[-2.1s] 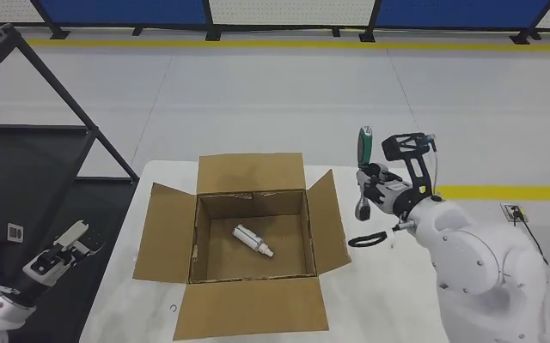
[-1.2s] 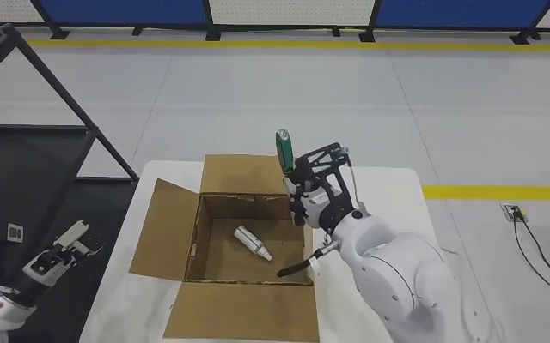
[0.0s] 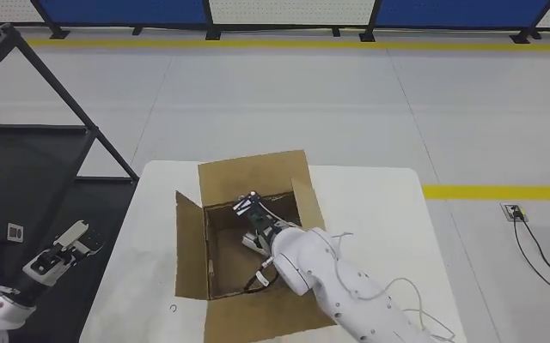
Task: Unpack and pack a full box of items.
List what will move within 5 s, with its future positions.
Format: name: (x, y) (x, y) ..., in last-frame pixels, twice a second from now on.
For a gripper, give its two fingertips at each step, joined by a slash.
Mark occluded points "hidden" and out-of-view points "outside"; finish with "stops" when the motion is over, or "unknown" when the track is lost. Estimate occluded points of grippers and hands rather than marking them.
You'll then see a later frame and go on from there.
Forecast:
green-handled ratchet wrench: (265, 230) (266, 229) (294, 209) (333, 199) (325, 201) (305, 206) (289, 222) (286, 236) (289, 240) stops
robot's right gripper: (260, 228)/(261, 227) (261, 227)/(262, 226) (287, 215)/(288, 214) (333, 198)/(335, 198) (341, 201)/(342, 200) (319, 204)/(320, 204) (283, 226)/(284, 225) (286, 238)/(287, 237) (286, 242)/(294, 233) (282, 232)/(298, 216) (351, 195)/(364, 191)

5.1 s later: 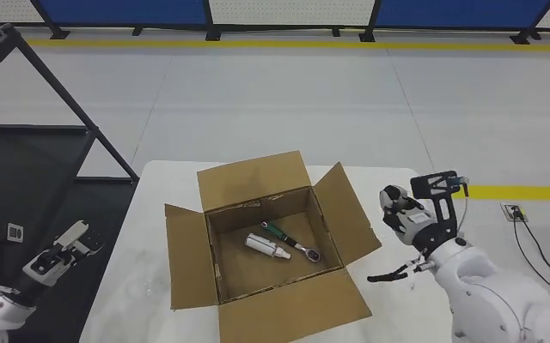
robot's left gripper: (97, 232)/(82, 223) (100, 235)/(88, 226) (123, 252)/(144, 250) (154, 230)/(173, 234) (196, 228)/(196, 228) (208, 226)/(208, 226) (210, 218)/(210, 218) (205, 210)/(205, 210) (174, 214)/(174, 215) (183, 239)/(184, 239) (208, 241)/(209, 242)
robot's right gripper: (377, 192)/(379, 192) (380, 227)/(380, 227) (377, 231)/(377, 231) (366, 246)/(366, 245) (359, 260)/(359, 260) (350, 266)/(350, 266) (343, 276)/(343, 276) (356, 268)/(356, 268) (375, 227)/(375, 227) (361, 218)/(361, 218) (344, 224)/(344, 224)

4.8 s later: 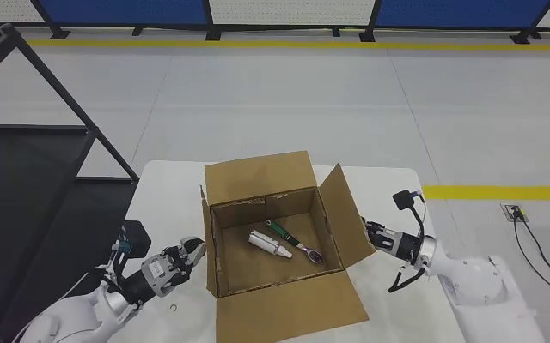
robot's left gripper: (206, 242)/(206, 242) (208, 241)/(209, 242) (242, 245)/(242, 245) (263, 249)/(263, 249) (267, 253)/(267, 254) (266, 247)/(266, 247) (230, 213)/(231, 214) (165, 197)/(202, 224) (165, 183)/(192, 188) (188, 187)/(207, 180) (198, 190)/(215, 177)
robot's right gripper: (344, 225)/(344, 225) (344, 224)/(344, 224) (302, 228)/(302, 228) (287, 237)/(287, 237) (287, 244)/(287, 244) (286, 242)/(287, 242) (322, 253)/(322, 253) (354, 273)/(359, 245) (375, 273)/(368, 254) (413, 290)/(398, 283) (402, 301)/(387, 302)

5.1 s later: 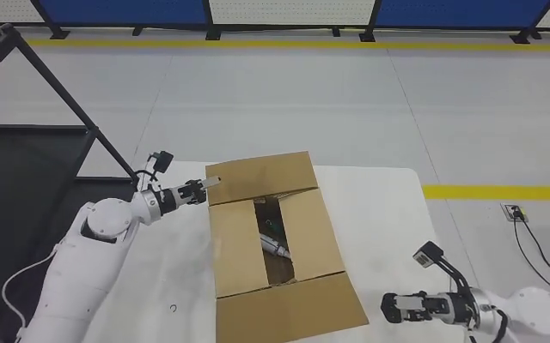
robot's left gripper: (202, 191)/(219, 178) (208, 174)/(220, 164) (210, 167)/(218, 170) (216, 180)/(224, 192) (226, 195)/(234, 212) (230, 215)/(240, 236) (226, 214)/(235, 235) (184, 188)/(189, 192) (181, 188)/(187, 192) (176, 223)/(167, 223) (174, 222)/(162, 217)
robot's right gripper: (398, 304)/(383, 308) (388, 318)/(365, 319) (380, 317)/(357, 321) (384, 279)/(347, 288) (339, 248)/(325, 249) (330, 221)/(318, 227) (319, 211)/(316, 224) (317, 212)/(316, 229) stops

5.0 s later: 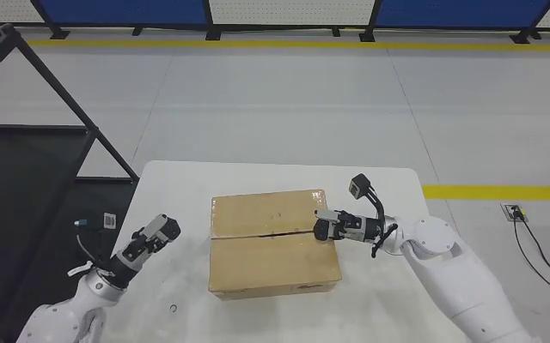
clear tape strip: (185, 262) (185, 262) (185, 262) (186, 261) (184, 257) (184, 254) (180, 251) (162, 244) (170, 243) (183, 239) (197, 234)
robot's left gripper: (174, 222)/(162, 217) (192, 275)/(172, 258) (194, 277)/(176, 253) (204, 270)/(186, 241) (202, 255)/(175, 230) (207, 255)/(178, 230) (203, 243)/(170, 221) (177, 234)/(138, 221) (168, 238)/(131, 230) (166, 231)/(126, 225) (182, 221)/(144, 218)

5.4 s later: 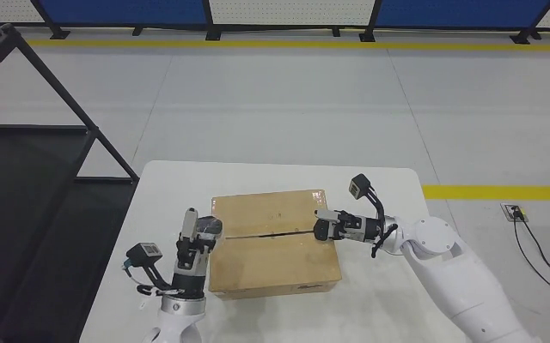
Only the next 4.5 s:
clear tape strip: (207, 230) (226, 230) (243, 230) (251, 230) stops
robot's left gripper: (210, 219)/(189, 211) (238, 213)/(231, 199) (261, 214)/(264, 198) (275, 214)/(281, 199) (215, 209)/(199, 196) (198, 232)/(179, 220) (215, 240)/(201, 229) (213, 241)/(199, 232) (209, 242)/(193, 232) (208, 242)/(192, 232)
robot's right gripper: (317, 212)/(316, 229) (317, 212)/(316, 229) (317, 212)/(316, 229) (317, 212)/(316, 229) (314, 212)/(313, 228) (301, 206)/(304, 225) (301, 200)/(309, 222) (292, 204)/(303, 223) (279, 211)/(292, 230) (280, 194)/(284, 216)

